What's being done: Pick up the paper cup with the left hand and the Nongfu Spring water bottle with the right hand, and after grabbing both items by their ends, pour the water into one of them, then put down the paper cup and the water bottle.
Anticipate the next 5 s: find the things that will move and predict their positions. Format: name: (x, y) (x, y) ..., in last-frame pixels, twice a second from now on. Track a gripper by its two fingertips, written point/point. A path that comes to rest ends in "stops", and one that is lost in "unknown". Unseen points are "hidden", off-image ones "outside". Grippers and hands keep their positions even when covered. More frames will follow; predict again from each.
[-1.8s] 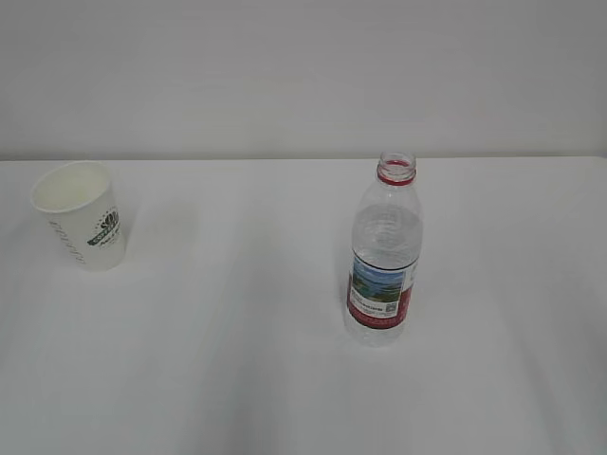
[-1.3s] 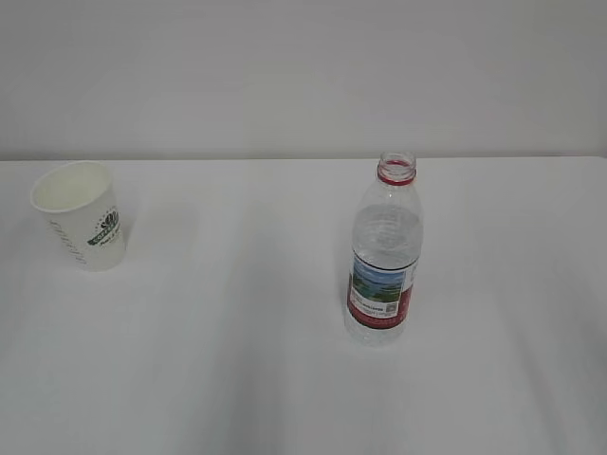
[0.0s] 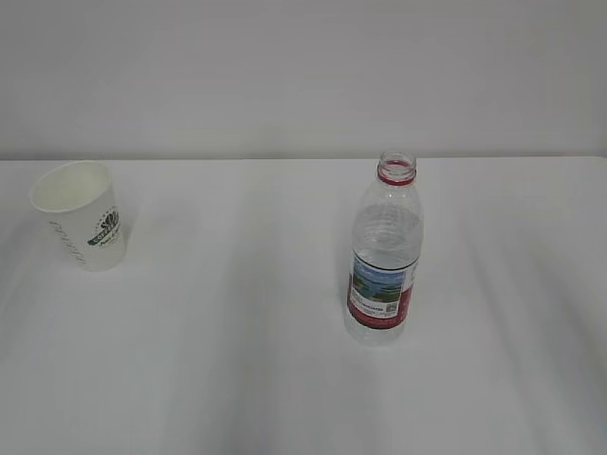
robot's left gripper: outside outside outside outside outside/(1, 226) (9, 278)/(60, 282) outside/(33, 300) outside/(34, 289) outside/(36, 282) stops
robot's right gripper: outside (602, 95)/outside (572, 109)/outside (550, 128)/outside (543, 183)/(600, 168) (547, 234)/(603, 223) (523, 288)/(574, 275) (509, 335)/(557, 318) (464, 336)/(503, 305) (461, 336)/(500, 303) (460, 340)/(498, 300)

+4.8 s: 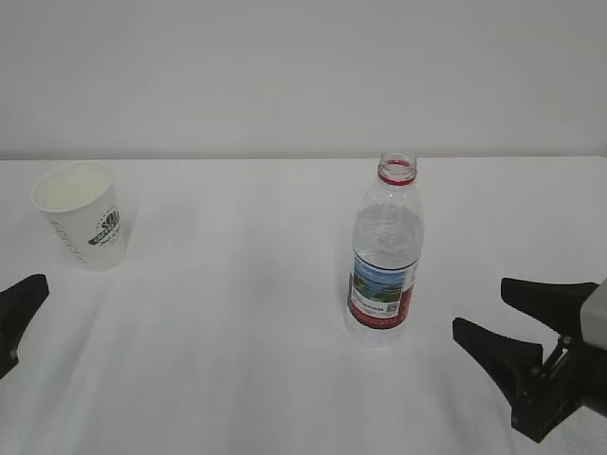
clear water bottle with red label: (385, 251) (385, 251) (385, 251) (385, 251) (385, 251) (385, 251) (384, 250) (383, 250) (378, 255) (378, 240) (382, 221)
robot's right gripper: (461, 339)/(498, 301) (445, 336)/(488, 292) (424, 327)/(464, 289) (404, 327)/(439, 289) (387, 314)/(420, 274) (361, 295)/(392, 256) (343, 292)/(373, 255) (339, 294)/(364, 263) (337, 299)/(358, 270) (337, 308)/(355, 274) (338, 275)/(357, 240)

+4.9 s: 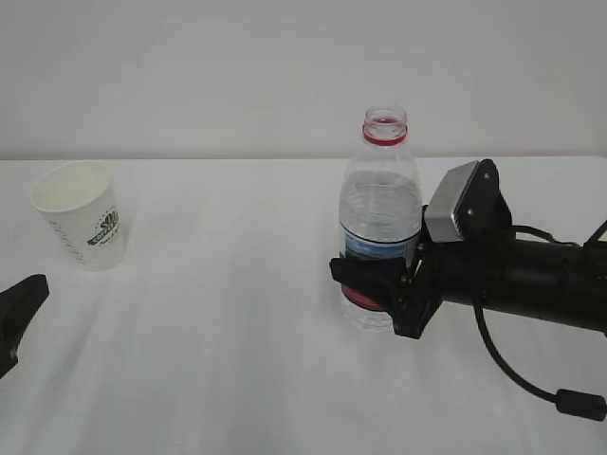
clear water bottle with red label: (379, 222) (397, 219) (445, 190) stops
robot's left gripper: outside/(38, 284) outside/(46, 301) outside/(48, 304) outside/(39, 301) outside/(42, 260) outside/(42, 257) outside/(45, 257) (24, 239)/(70, 248) (18, 224)/(70, 233) (34, 227)/(85, 237) (48, 214)/(98, 222)
robot's right gripper: (337, 274)/(356, 240) (351, 280)/(371, 242) (388, 249)/(412, 214) stops

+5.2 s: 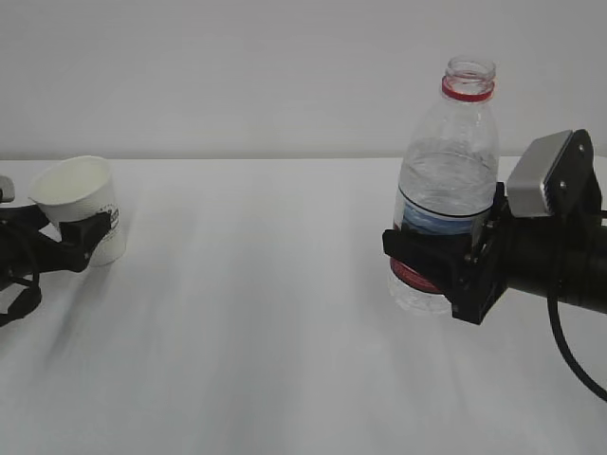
white paper cup: (82, 210) (81, 207) (73, 215) (74, 217) (69, 220) (55, 225) (46, 234) (62, 251) (80, 273) (92, 293) (138, 308)
clear water bottle with red label: (445, 191) (445, 191) (445, 191) (445, 191) (445, 191) (444, 192) (442, 196) (440, 202) (437, 208) stops
robot's left gripper: (52, 211)/(101, 218) (56, 198)/(104, 206) (63, 219)/(110, 225) (73, 221)/(112, 228) (68, 227)/(107, 234) (55, 236)/(96, 245) (44, 239)/(86, 250) (75, 252)/(111, 269) (100, 272)/(129, 299) (116, 289)/(140, 325) (165, 301)/(185, 349)
robot's right gripper: (388, 248)/(412, 215) (388, 248)/(412, 215) (388, 248)/(412, 215) (388, 248)/(412, 215) (388, 248)/(412, 215) (388, 249)/(412, 216) (387, 254)/(410, 221) (385, 262)/(406, 228) (383, 270)/(404, 234) stops

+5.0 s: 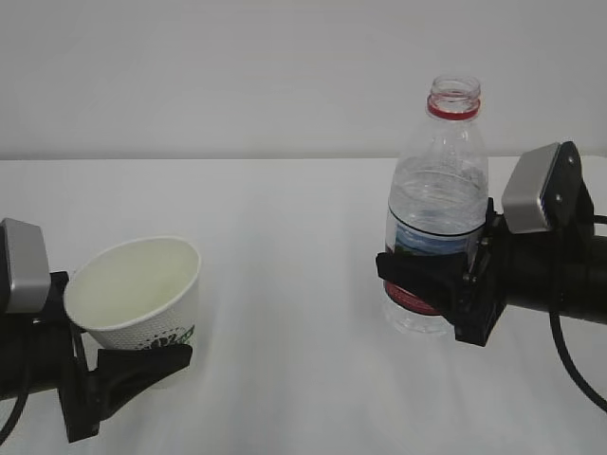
white paper cup: (138, 308) (172, 314) (184, 285) (228, 295) (278, 312) (288, 317) (289, 321) (291, 330) stops
clear water bottle with red label: (436, 209) (436, 209) (436, 209) (437, 210) (437, 212) (434, 198) (414, 179) (382, 158) (371, 154) (370, 158) (369, 159)
robot's left gripper: (165, 301)/(185, 349) (196, 307)/(219, 356) (207, 278)/(231, 322) (247, 276)/(267, 329) (293, 303)/(311, 366) (299, 306)/(319, 369) (301, 313)/(319, 378) (303, 321)/(319, 388) stops
robot's right gripper: (383, 272)/(403, 236) (383, 272)/(403, 236) (383, 271)/(403, 236) (383, 271)/(403, 236) (384, 273)/(404, 238) (383, 263)/(403, 226) (370, 245)/(389, 206) (343, 221)/(359, 177) (340, 219)/(354, 169) (342, 220)/(352, 168) (346, 214)/(355, 160)

